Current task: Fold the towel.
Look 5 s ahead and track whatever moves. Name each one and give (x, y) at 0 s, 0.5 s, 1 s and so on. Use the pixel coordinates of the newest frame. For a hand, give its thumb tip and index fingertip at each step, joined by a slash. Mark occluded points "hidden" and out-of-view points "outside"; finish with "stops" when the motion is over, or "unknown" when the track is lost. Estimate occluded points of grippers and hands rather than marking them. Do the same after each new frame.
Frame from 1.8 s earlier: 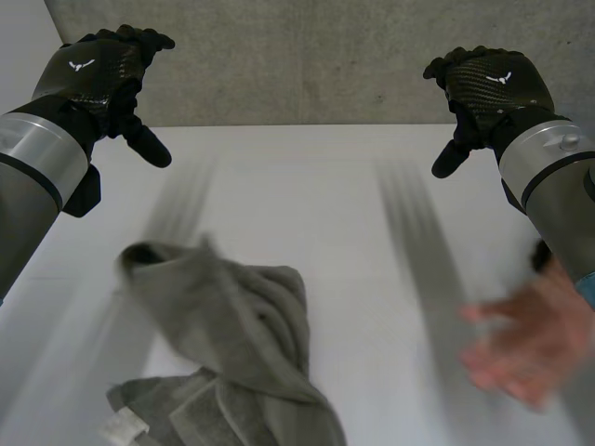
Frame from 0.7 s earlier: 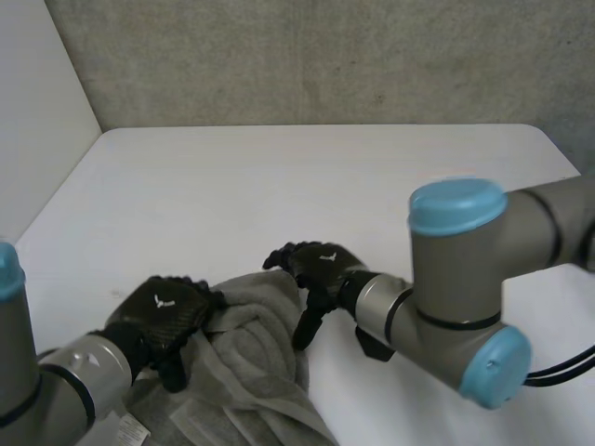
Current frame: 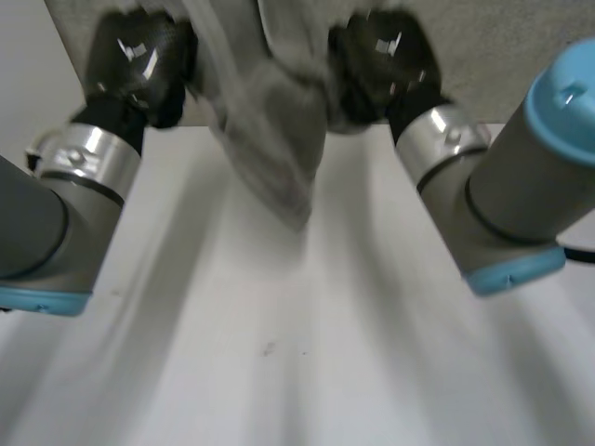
gray towel: (271, 93) (293, 302) (293, 321) (306, 253) (320, 185) (321, 221) (322, 263) (328, 267) (316, 216) (326, 241) (339, 276)
left robot hand: (182, 104)/(192, 76) (199, 307)/(212, 279) (204, 258)/(228, 187) (212, 194)/(232, 143) (220, 130)/(236, 99) (240, 204)/(255, 179) (244, 251)/(261, 224) (239, 244)/(256, 219) (194, 183)/(208, 155) (189, 203)/(203, 178) (206, 240)/(222, 216)
right robot hand: (346, 107)/(333, 77) (335, 334)/(315, 309) (337, 360)/(315, 335) (354, 264)/(333, 234) (370, 168)/(350, 133) (378, 214)/(354, 179) (411, 290)/(396, 232) (398, 313)/(399, 261) (406, 229)/(400, 193) (414, 224)/(396, 195) (423, 263)/(397, 211)

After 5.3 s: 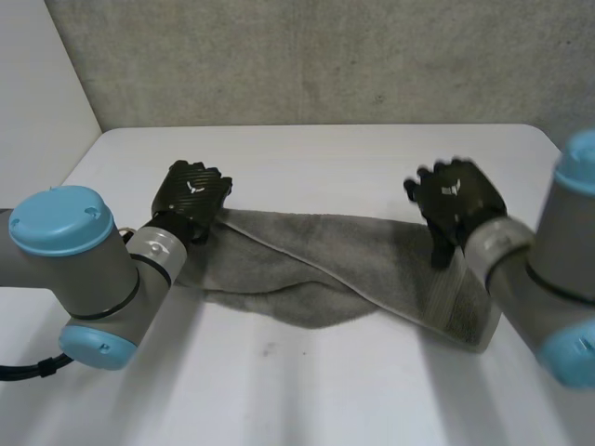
gray towel: (339, 271) (330, 270) (320, 269) (314, 205) (305, 212) (307, 242) (307, 247) (305, 253) stops
left robot hand: (206, 234)/(222, 210) (206, 239)/(222, 215) (206, 243)/(222, 220) (203, 143)/(216, 119) (192, 236)/(206, 213) (180, 302)/(196, 278) (152, 299)/(164, 276) (143, 317)/(168, 271) (140, 327)/(168, 278) (143, 311)/(162, 279) (147, 300)/(159, 278)
right robot hand: (439, 265)/(409, 189) (445, 274)/(422, 220) (451, 278)/(435, 246) (448, 183)/(433, 158) (438, 227)/(423, 201) (454, 281)/(438, 262) (472, 278)/(460, 260) (475, 283)/(464, 266) (474, 288)/(462, 270) (472, 293)/(461, 276) (470, 295)/(459, 279)

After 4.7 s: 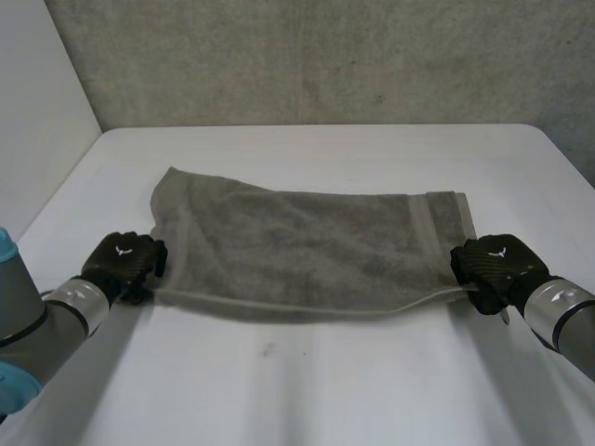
gray towel: (305, 252) (305, 252) (305, 253) (307, 268) (310, 274) (312, 272) (313, 272) (316, 252) (317, 200) (312, 90) (303, 194)
left robot hand: (146, 297)/(159, 274) (148, 302)/(160, 281) (150, 306)/(161, 288) (144, 325)/(156, 308) (143, 321)/(159, 303) (144, 307)/(164, 287) (135, 330)/(157, 303) (123, 265)/(142, 240) (113, 195)/(128, 174) outside (136, 284)/(149, 265)
right robot hand: (470, 295)/(459, 278) (470, 296)/(459, 279) (470, 297)/(459, 280) (480, 322)/(464, 305) (481, 309)/(463, 289) (476, 279)/(458, 252) (478, 291)/(459, 265) (498, 252)/(475, 227) (519, 210)/(491, 186) outside (450, 267)/(430, 244)

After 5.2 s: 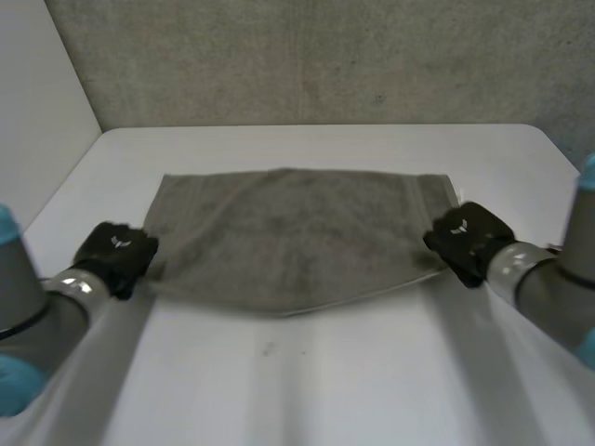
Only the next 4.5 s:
gray towel: (299, 236) (307, 263) (302, 245) (303, 245) (311, 244) (409, 258) (330, 255) (321, 254) (311, 253) (302, 253)
left robot hand: (136, 284)/(149, 265) (142, 246)/(158, 228) (165, 226)/(185, 174) (163, 238)/(181, 168) (162, 248)/(178, 164) (165, 252)/(183, 168) (168, 257)/(188, 174) (178, 260)/(197, 175) (187, 264)/(206, 176) (196, 267)/(215, 177)
right robot hand: (450, 267)/(430, 244) (459, 246)/(443, 229) (434, 229)/(412, 186) (462, 256)/(445, 222) (487, 269)/(477, 248) (592, 221)/(584, 197) (265, 284)/(246, 264) (264, 284)/(244, 262) (262, 284)/(242, 260) (261, 283)/(240, 258)

